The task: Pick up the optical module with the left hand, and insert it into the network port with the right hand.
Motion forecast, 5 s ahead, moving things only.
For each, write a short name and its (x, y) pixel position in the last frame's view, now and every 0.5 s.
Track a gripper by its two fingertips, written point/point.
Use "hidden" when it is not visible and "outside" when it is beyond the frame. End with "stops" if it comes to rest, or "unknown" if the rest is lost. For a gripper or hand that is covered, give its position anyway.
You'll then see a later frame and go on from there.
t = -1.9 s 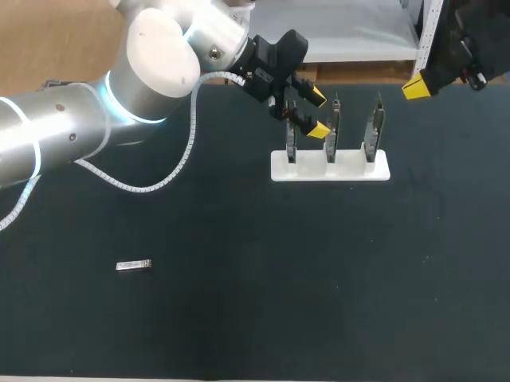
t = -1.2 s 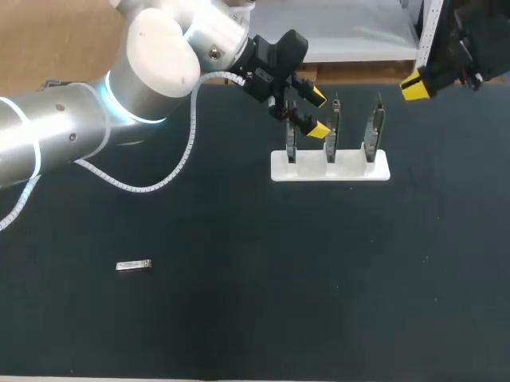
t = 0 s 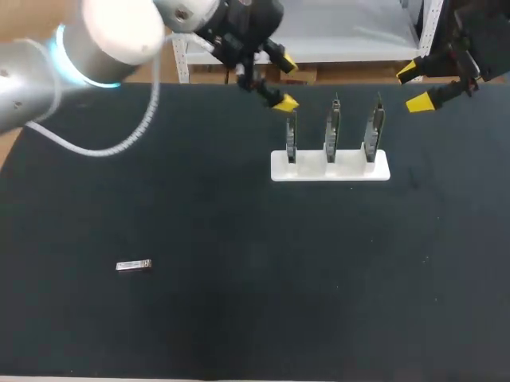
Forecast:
small silver optical module: (134, 265) (134, 265) (134, 265) (134, 265) (134, 265) (134, 265) (134, 265) (134, 265) (141, 237) (149, 208) (183, 92)
robot's left gripper: (293, 72)/(293, 106) (196, 98)/(195, 136) (134, 173)/(135, 216) (119, 215)/(118, 262) (125, 229)/(120, 274) (126, 241)/(124, 284) (124, 248)/(121, 291) (126, 252)/(123, 286) (126, 266)/(125, 272) (140, 213)/(140, 218) (166, 88)/(168, 93)

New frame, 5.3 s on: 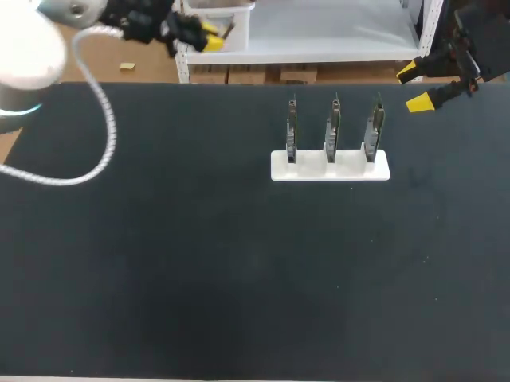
small silver optical module: (224, 36) (317, 13) (351, 31) (373, 48) (382, 61) (386, 65) (386, 70) (386, 73) (387, 76) stops
robot's left gripper: (219, 39)/(220, 44) (312, 20)/(313, 25) (357, 38)/(358, 42) (369, 56)/(370, 60) (380, 70)/(381, 74) (382, 74)/(383, 78) (382, 78)/(383, 82) (383, 80)/(383, 84) (384, 82)/(384, 86) (384, 87)/(385, 91) (384, 88)/(385, 92)

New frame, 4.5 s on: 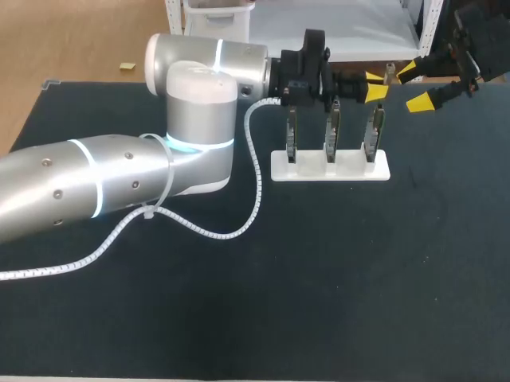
robot's left gripper: (384, 87)/(385, 91) (384, 88)/(385, 92) (383, 89)/(384, 93) (383, 90)/(384, 94) (383, 90)/(384, 94) (383, 90)/(384, 94) (383, 90)/(384, 94) (383, 90)/(384, 94) (383, 88)/(385, 96) (380, 79)/(387, 108) (374, 82)/(380, 116)
robot's right gripper: (408, 107)/(399, 81) (408, 107)/(399, 81) (408, 107)/(399, 81) (413, 89)/(406, 61) (408, 82)/(399, 55) (400, 83)/(390, 55) (395, 85)/(385, 58) (392, 78)/(386, 64) (390, 73)/(388, 69) stops

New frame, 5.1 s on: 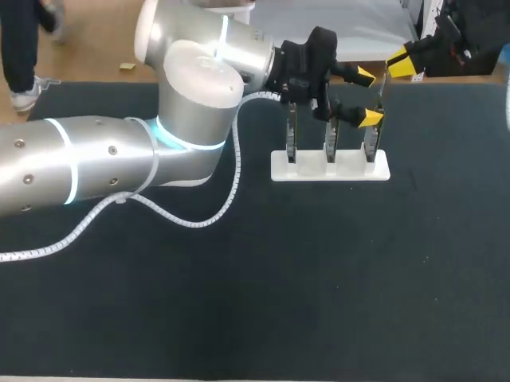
small silver optical module: (386, 81) (386, 82) (386, 82) (386, 82) (385, 81) (385, 80) (385, 80) (384, 85) (385, 89) stops
robot's left gripper: (372, 84)/(378, 118) (366, 91)/(373, 124) (365, 96)/(372, 127) (366, 96)/(372, 127) (365, 99)/(371, 130) stops
robot's right gripper: (390, 72)/(389, 68) (391, 73)/(389, 69) (391, 73)/(390, 69) (391, 73)/(389, 69) (389, 72)/(388, 68) (389, 72)/(387, 68) (389, 71)/(387, 68) (389, 78)/(387, 74) (390, 83)/(388, 79) (386, 84)/(385, 80) (385, 83)/(384, 79)

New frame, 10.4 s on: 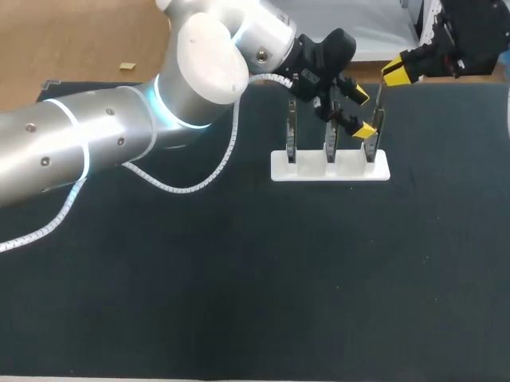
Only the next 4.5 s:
robot's right gripper: (386, 81)/(385, 77) (387, 82)/(386, 78) (387, 84)/(386, 80) (387, 82)/(386, 78) (387, 83)/(385, 79) (386, 87)/(385, 82) (385, 88)/(384, 82) (410, 83)/(402, 60) (416, 70)/(412, 56) (401, 69)/(401, 69)

